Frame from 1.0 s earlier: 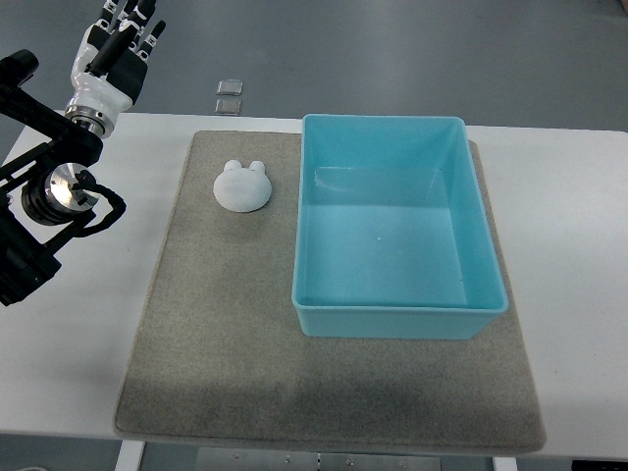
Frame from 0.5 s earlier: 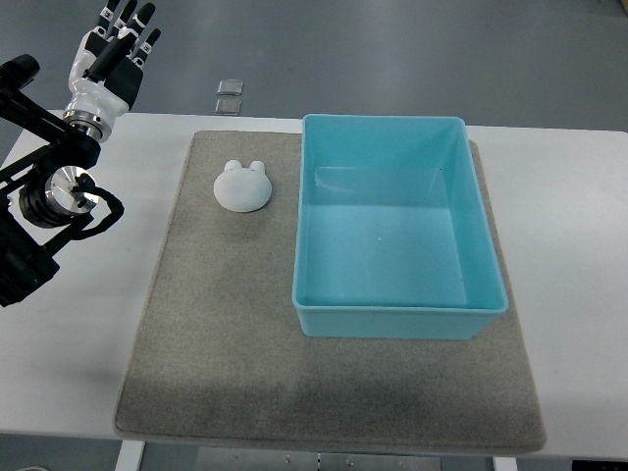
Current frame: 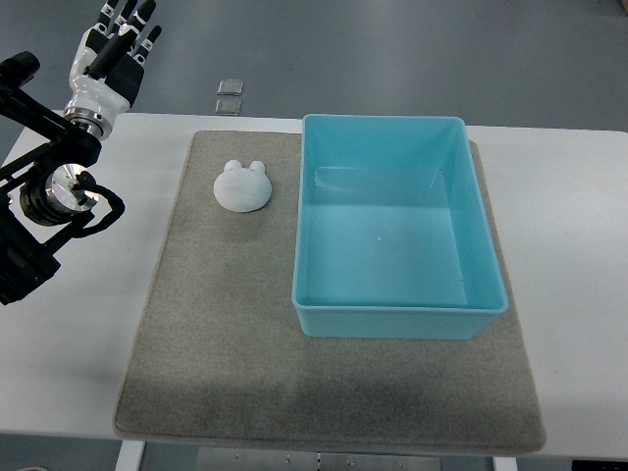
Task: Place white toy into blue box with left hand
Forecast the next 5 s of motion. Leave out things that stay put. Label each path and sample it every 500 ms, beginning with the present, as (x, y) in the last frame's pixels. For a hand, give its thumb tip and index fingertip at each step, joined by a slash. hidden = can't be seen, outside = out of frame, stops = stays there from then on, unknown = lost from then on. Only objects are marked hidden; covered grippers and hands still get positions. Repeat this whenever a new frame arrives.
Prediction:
left robot hand: (151, 2)/(116, 0) (151, 2)/(116, 0) (166, 11)/(128, 0) (182, 21)/(140, 0) (197, 44)/(159, 11) (207, 109)/(194, 56) (218, 173)/(229, 101) (226, 204)/(250, 126) (232, 214)/(262, 140) (237, 222)/(266, 158) (238, 203)/(257, 164)

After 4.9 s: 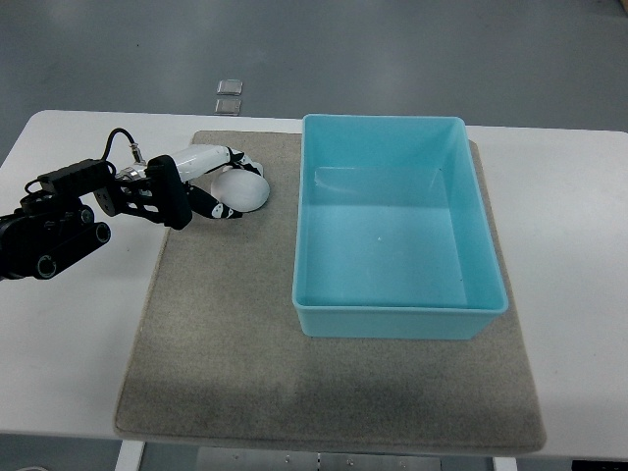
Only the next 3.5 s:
white bunny plush toy: (240, 187) (229, 145) (243, 90) (344, 112) (370, 206) (357, 253) (349, 261) (344, 245)
left robot hand: (240, 215)/(262, 176) (232, 168)/(240, 128) (249, 112)/(248, 66) (346, 136)/(356, 82) (370, 212)/(388, 158) (368, 181)/(386, 96) (295, 120)/(291, 50) (177, 40)/(138, 15)

